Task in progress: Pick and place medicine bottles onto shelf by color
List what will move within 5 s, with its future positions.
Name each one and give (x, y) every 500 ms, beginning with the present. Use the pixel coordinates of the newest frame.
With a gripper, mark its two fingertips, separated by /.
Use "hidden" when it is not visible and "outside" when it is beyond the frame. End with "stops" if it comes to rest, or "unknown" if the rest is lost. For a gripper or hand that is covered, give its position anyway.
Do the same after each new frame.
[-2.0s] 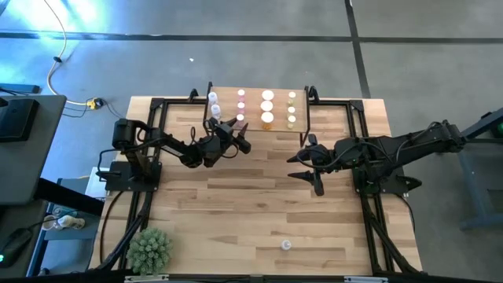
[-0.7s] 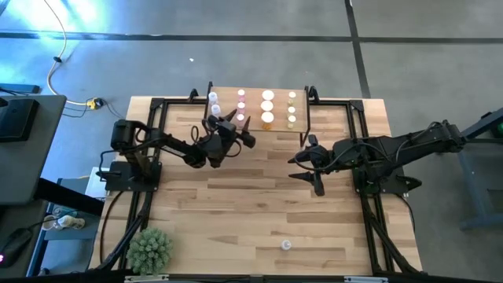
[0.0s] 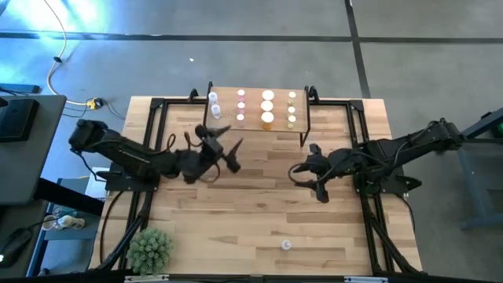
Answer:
robot's left gripper: (232, 124)/(243, 135) (243, 174)/(246, 189) (245, 179)/(248, 194) stops
robot's right gripper: (295, 184)/(294, 172) (299, 207)/(298, 196) (318, 220)/(317, 209) (321, 227)/(320, 216) (314, 240)/(311, 228) (309, 240)/(306, 225) (298, 247)/(294, 233) (291, 253)/(286, 238) (288, 255)/(282, 241) (287, 257)/(282, 247) (287, 256)/(283, 249)

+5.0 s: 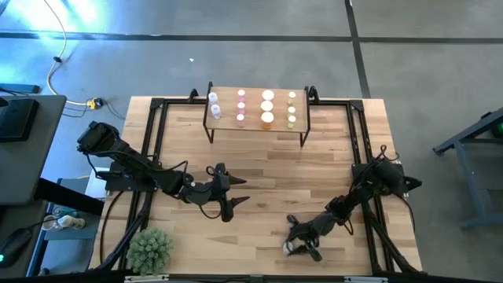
white medicine bottle: (288, 248) (270, 218) (259, 208) (257, 209) (255, 207) (255, 206) (255, 204) (252, 198) (236, 169) (227, 141) (219, 118)
robot's left gripper: (246, 182)/(250, 197) (247, 186)/(249, 200) (248, 191)/(249, 206) (249, 197)/(249, 213) (253, 198)/(253, 214) (254, 197)/(254, 211) (254, 200)/(254, 208) (253, 196)/(253, 204) (238, 160)/(241, 167) (223, 120)/(227, 126) (220, 112)/(224, 117)
robot's right gripper: (287, 256)/(283, 249) (268, 227)/(267, 220) (258, 215)/(257, 207) (258, 215)/(257, 208) (254, 214)/(254, 206) (252, 214)/(252, 206) (251, 212)/(251, 203) (257, 207)/(257, 196) (270, 202)/(271, 190) stops

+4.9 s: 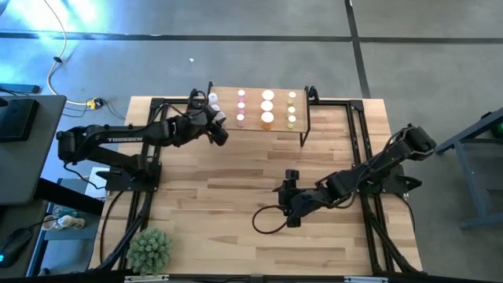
robot's left gripper: (220, 113)/(225, 118) (218, 110)/(223, 115) (217, 111)/(222, 116) (211, 114)/(216, 118) (209, 115)/(215, 119) (208, 113)/(216, 119) (206, 110)/(214, 117) (207, 117)/(212, 125) (200, 132)/(202, 142) (202, 149)/(202, 158) (202, 156)/(203, 166)
robot's right gripper: (273, 204)/(273, 192) (273, 204)/(273, 192) (273, 204)/(273, 191) (273, 204)/(273, 191) (273, 204)/(273, 191) (273, 204)/(273, 191) (274, 204)/(274, 191) (280, 200)/(279, 187) (305, 169)/(307, 155) (313, 165)/(317, 154) (321, 161)/(324, 150)

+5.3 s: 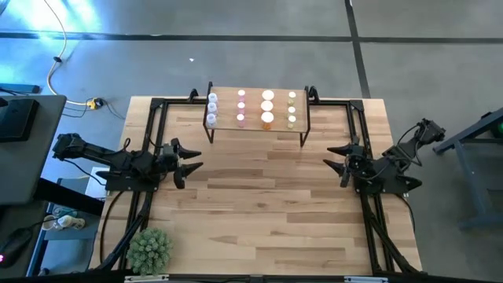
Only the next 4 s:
robot's right gripper: (323, 160)/(326, 150) (325, 158)/(328, 148) (321, 165)/(323, 155) (320, 170)/(322, 160) stops

